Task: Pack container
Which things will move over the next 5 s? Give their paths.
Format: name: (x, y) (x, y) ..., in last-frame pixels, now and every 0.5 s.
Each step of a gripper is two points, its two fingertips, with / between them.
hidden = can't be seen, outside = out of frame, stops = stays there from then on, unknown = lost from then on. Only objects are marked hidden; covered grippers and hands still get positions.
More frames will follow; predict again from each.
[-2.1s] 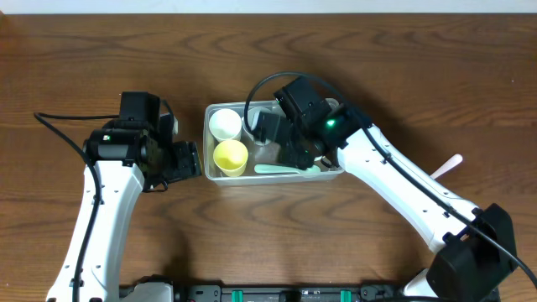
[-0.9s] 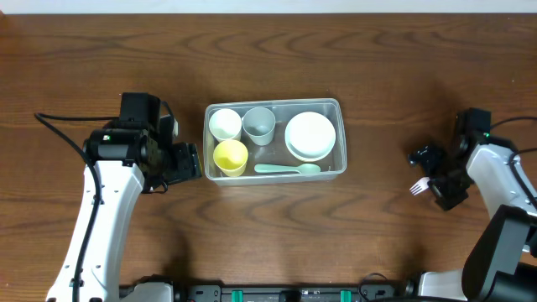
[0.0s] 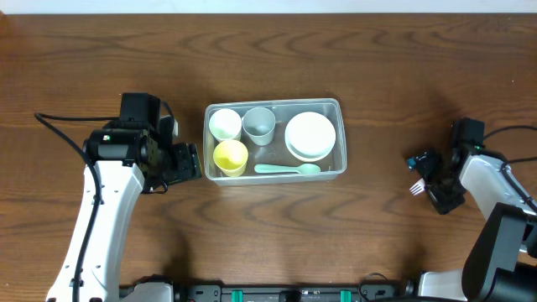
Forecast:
pale pink plastic fork: (436, 174) (436, 174) (437, 175) (439, 177) (441, 178) (436, 164) (399, 116) (310, 143) (276, 157) (278, 164) (279, 170)
robot's left gripper: (168, 177)/(199, 169) (168, 177)/(199, 169) (168, 177)/(199, 169) (168, 177)/(199, 169) (168, 177)/(199, 169) (168, 177)/(199, 169) (168, 177)/(199, 169) (166, 177)/(197, 168) (149, 176)/(181, 169) (146, 175)/(181, 168) (139, 139)/(185, 134)
robot's right gripper: (414, 170)/(436, 203) (416, 175)/(436, 207) (420, 182)/(433, 203) (423, 188)/(429, 197) (424, 188)/(429, 196) (424, 188)/(429, 194) (379, 121)/(387, 120) (305, 155)/(306, 147) (303, 166)/(303, 151) (302, 136)/(321, 106) (358, 90)/(400, 86)

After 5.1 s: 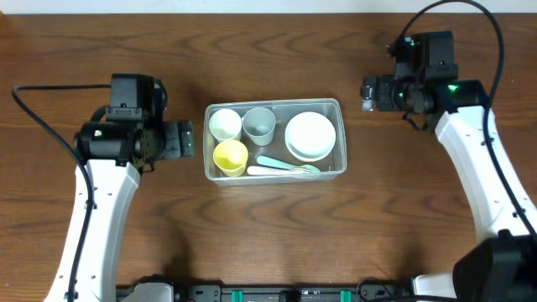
robot's left gripper: (139, 144)/(184, 139) (107, 189)/(162, 182) (103, 232)/(157, 222) (103, 233)/(157, 222) (103, 233)/(157, 222) (103, 233)/(157, 222) (103, 233)/(157, 222) (103, 233)/(157, 222) (108, 232)/(160, 222) (135, 177)/(179, 170) (146, 172)/(189, 169)
robot's right gripper: (363, 90)/(405, 89) (397, 108)/(451, 112) (397, 179)/(446, 184) (396, 198)/(445, 203) (397, 180)/(446, 180) (396, 164)/(446, 162) (389, 169)/(436, 166) stops

